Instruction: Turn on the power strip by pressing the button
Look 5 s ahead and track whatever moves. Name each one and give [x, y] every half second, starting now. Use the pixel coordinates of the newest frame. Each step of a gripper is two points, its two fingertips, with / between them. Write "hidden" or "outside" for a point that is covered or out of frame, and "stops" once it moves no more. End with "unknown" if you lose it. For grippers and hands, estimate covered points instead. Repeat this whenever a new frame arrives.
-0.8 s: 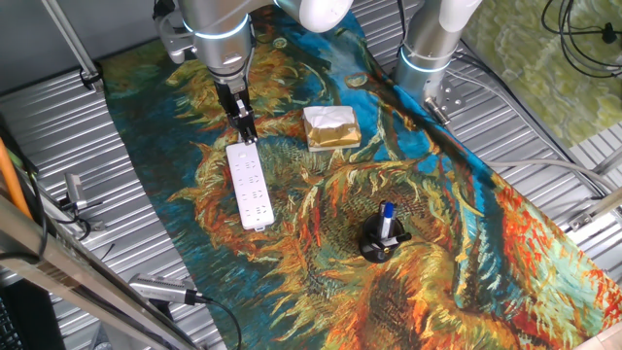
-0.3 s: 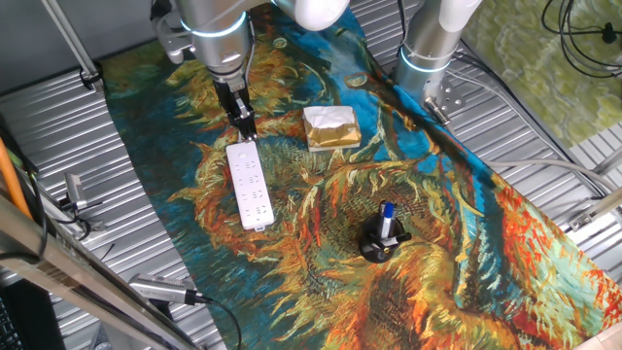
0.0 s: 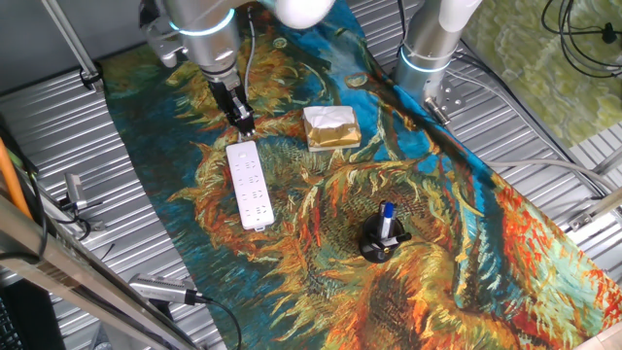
gripper: [249, 137]/[232, 116] [246, 131]/[238, 125] [242, 128]/[242, 128] [226, 136]/[226, 136] [220, 147]/[220, 147] [218, 156]/[218, 156] [223, 156]/[223, 156] [227, 151]/[227, 151] [235, 152]/[235, 152] stops

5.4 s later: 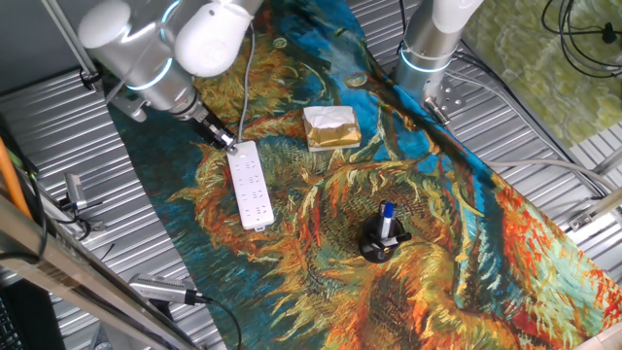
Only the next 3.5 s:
gripper: [234, 151]/[234, 151] [241, 149]/[241, 149] [246, 149]/[246, 149] [245, 151]/[245, 151] [241, 151]/[241, 151] [247, 153]/[247, 153] [253, 147]/[253, 147] [250, 152]/[250, 152]

